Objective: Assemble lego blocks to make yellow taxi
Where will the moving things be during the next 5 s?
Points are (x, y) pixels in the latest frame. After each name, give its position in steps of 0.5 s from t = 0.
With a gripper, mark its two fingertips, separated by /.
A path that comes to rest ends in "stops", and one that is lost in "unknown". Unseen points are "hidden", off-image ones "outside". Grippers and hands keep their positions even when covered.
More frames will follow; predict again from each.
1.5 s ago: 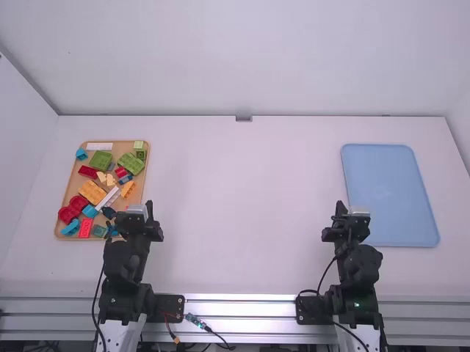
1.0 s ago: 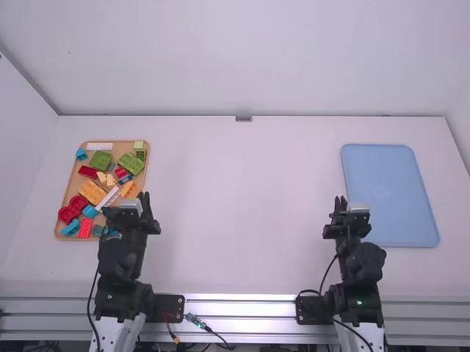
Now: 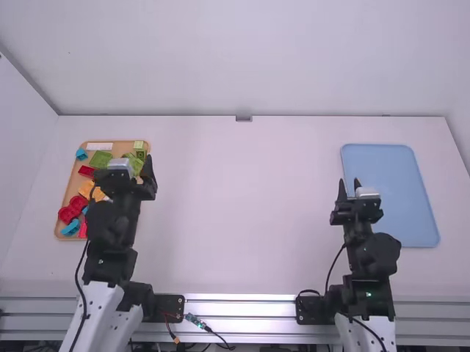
robot's left gripper: (126, 157)/(148, 157) (132, 156)/(161, 156) (135, 156)/(168, 155) (135, 156)/(168, 154) (117, 168)/(150, 156) (103, 170)/(137, 158) (101, 173)/(134, 160) (67, 184)/(93, 162) (73, 185)/(96, 164) (84, 194)/(103, 177) (85, 201)/(103, 185)
robot's right gripper: (342, 180)/(353, 179) (344, 168)/(361, 167) (349, 145)/(376, 145) (334, 142)/(369, 143) (321, 150)/(355, 151) (319, 153)/(352, 154) (320, 153)/(353, 154) (316, 152)/(349, 152) stops

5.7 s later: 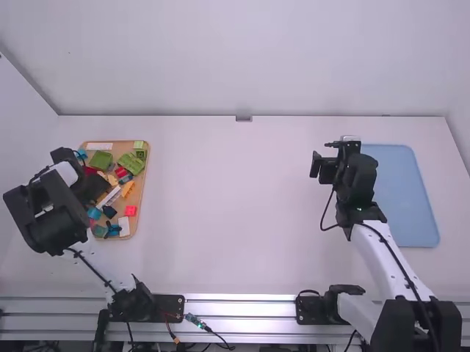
yellow wheeled car base: (94, 193) (94, 193) (91, 183) (107, 176) (157, 192) (206, 207) (237, 218) (237, 221) stops
robot's left gripper: (87, 208)/(105, 192) (91, 202)/(104, 190) (87, 195)/(99, 184) (124, 157)/(141, 152) (208, 179)/(219, 191) (227, 204)/(229, 220) (228, 212)/(229, 228) (231, 213)/(232, 229) (230, 213)/(232, 231) (223, 204)/(228, 231) (214, 181)/(218, 209)

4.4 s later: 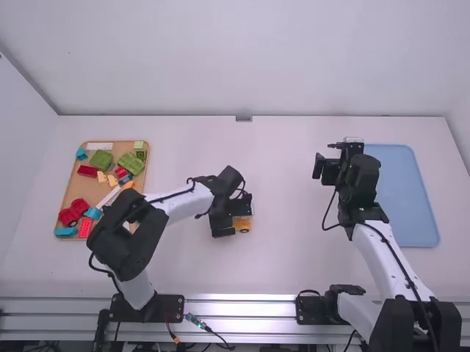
robot's left gripper: (223, 207)/(227, 234) (221, 190)/(223, 218) (143, 152)/(165, 170) (75, 168)/(106, 159) (82, 174)/(103, 163) (88, 180)/(106, 171) (91, 181)/(105, 174) (94, 182)/(107, 176) (96, 183)/(106, 179) stops

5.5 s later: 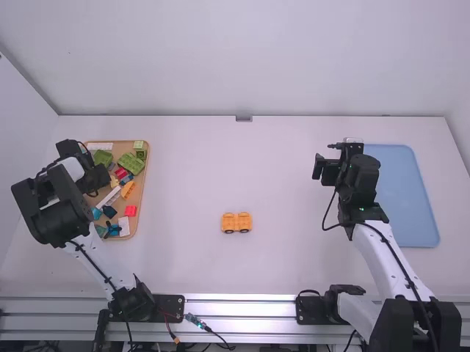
small yellow sloped brick: hidden hidden hidden (202, 163) (232, 169) (236, 167) (238, 168) (238, 168) (238, 168) (243, 171) (249, 176)
robot's left gripper: (100, 185)/(105, 182) (99, 183)/(102, 182) (124, 157)/(128, 156) (202, 168)/(206, 169) (230, 171)/(233, 173) (233, 167)/(236, 169) (236, 168)/(240, 170) (234, 167)/(237, 169) (231, 165)/(239, 170) (222, 164)/(247, 181) (196, 169)/(221, 186)
robot's right gripper: (317, 155)/(350, 155) (306, 153)/(337, 150) (292, 146)/(318, 142) (254, 154)/(268, 149) (237, 164)/(247, 158) (233, 166)/(243, 160) (231, 164)/(239, 159) (230, 165)/(238, 160) (232, 164)/(236, 161) (232, 165)/(237, 162) (249, 174)/(254, 171)

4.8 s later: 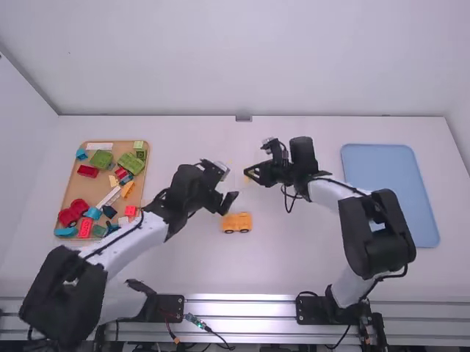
small yellow sloped brick: (249, 176) hidden hidden hidden hidden hidden hidden hidden hidden (203, 219) (203, 219)
robot's left gripper: (213, 176)/(236, 193) (170, 164)/(194, 178) (176, 184)/(185, 210) (184, 187)/(181, 220) (161, 184)/(164, 215) (153, 181)/(159, 211) (132, 180)/(144, 208) (132, 179)/(145, 207) (131, 179)/(144, 207) (146, 177)/(155, 207) (185, 185)/(187, 216)
robot's right gripper: (245, 171)/(250, 169) (257, 188)/(261, 182) (256, 209)/(257, 201) (249, 205)/(250, 197) (225, 214)/(224, 206) (203, 212)/(203, 204) (202, 229)/(202, 221) (199, 226)/(199, 218) (201, 234)/(201, 206) (210, 219)/(212, 192) (232, 200)/(237, 170)

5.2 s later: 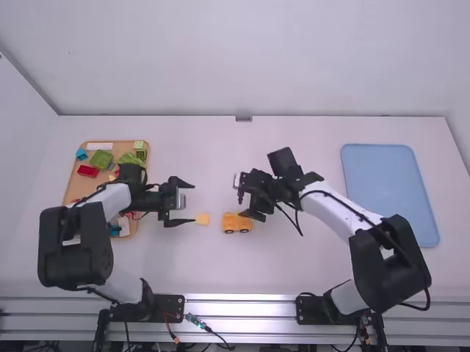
small yellow sloped brick: (203, 219) (203, 219) (203, 219) (203, 219) (203, 219) (203, 219) (204, 218) (204, 215) (208, 207) (218, 212) (229, 217)
robot's left gripper: (195, 188)/(195, 219) (200, 199)/(201, 227) (203, 208)/(203, 227) (209, 212)/(209, 226) (207, 211)/(207, 225) (205, 210)/(203, 226) (205, 217)/(204, 224) (206, 212)/(206, 218) (210, 200)/(211, 207) (227, 212)/(228, 219) (230, 214)/(230, 220)
robot's right gripper: (240, 213)/(243, 184) (247, 230)/(247, 201) (243, 236)/(243, 209) (242, 235)/(243, 209) (241, 237)/(241, 211) (238, 233)/(239, 211) stops

